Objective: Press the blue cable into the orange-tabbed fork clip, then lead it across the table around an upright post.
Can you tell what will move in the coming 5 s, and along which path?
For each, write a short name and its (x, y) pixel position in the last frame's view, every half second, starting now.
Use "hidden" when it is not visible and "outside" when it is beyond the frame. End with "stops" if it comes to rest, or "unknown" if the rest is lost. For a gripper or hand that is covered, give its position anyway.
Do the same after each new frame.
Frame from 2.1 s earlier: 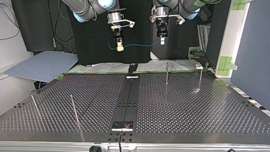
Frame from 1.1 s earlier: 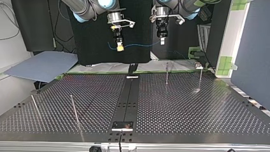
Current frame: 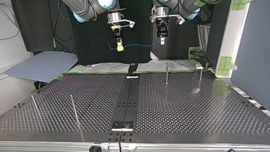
blue cable: (154, 44) (154, 44) (154, 44) (154, 44) (155, 42) (155, 40) (155, 39) (156, 37) (156, 39) (156, 45) (156, 51)
robot's left gripper: (163, 44) (163, 44) (163, 44) (163, 44) (163, 42) (163, 41) (163, 41) (162, 41) (165, 36) (171, 45) (173, 52)
robot's right gripper: (121, 48) (121, 48) (121, 48) (121, 48) (121, 48) (122, 44) (122, 44) (122, 44) (122, 45) (125, 54) (129, 53)

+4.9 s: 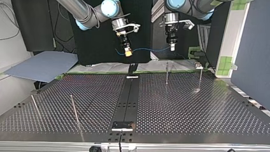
blue cable: (156, 51) (157, 53) (159, 54) (157, 58) (157, 57) (157, 55) (156, 57) (156, 59) (155, 60) (154, 63) (153, 65)
robot's left gripper: (173, 50) (177, 55) (178, 57) (175, 61) (176, 57) (174, 53) (174, 55) (174, 57) (175, 59) (174, 64) (173, 68)
robot's right gripper: (129, 53) (131, 55) (132, 56) (130, 55) (129, 59) (128, 59) (128, 60) (127, 61) (126, 62) (124, 62) (120, 64)

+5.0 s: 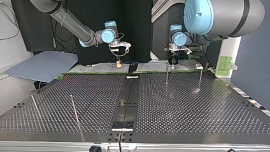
blue cable: (153, 65) (153, 68) (154, 68) (154, 70) stops
robot's left gripper: (173, 68) (173, 73) (176, 75) (176, 67) (174, 60) (171, 62) (173, 62) (170, 61) (170, 60) (170, 60) (167, 58)
robot's right gripper: (120, 64) (119, 71) stops

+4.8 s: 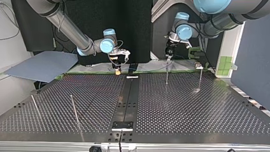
robot's left gripper: (168, 58) (165, 60) (161, 66) (158, 67) (156, 70) (156, 73) (156, 72) (155, 73) (158, 72) (158, 72) (155, 74)

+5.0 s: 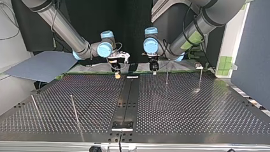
blue cable: (152, 73) (152, 79) (151, 86) (151, 95) (139, 103) (123, 103) (113, 102) (110, 106) (108, 109) (107, 122) (105, 118)
robot's left gripper: (155, 74) (153, 78) (155, 87) (156, 99) (149, 107) (138, 109) (125, 107) (117, 110) (109, 112) (98, 128) (90, 131)
robot's right gripper: (118, 75) (116, 79) (111, 87) (103, 98) (81, 110) (46, 115) (40, 108) (35, 107) (32, 108) (26, 109) (22, 109)

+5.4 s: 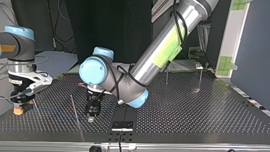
blue cable: (103, 111) (105, 107) (108, 104) (110, 100) (113, 96) (116, 93) (115, 93) (115, 93) (115, 93) (115, 92) (116, 90)
robot's left gripper: (91, 121) (93, 116) (95, 116) (97, 109) (97, 106) (96, 104) (97, 103) (96, 103) (97, 103) (97, 102) (98, 97)
robot's right gripper: (24, 108) (34, 107) (43, 107) (50, 103) (58, 96) (68, 84) (71, 76) (71, 70) (69, 66) (68, 63) (68, 63)

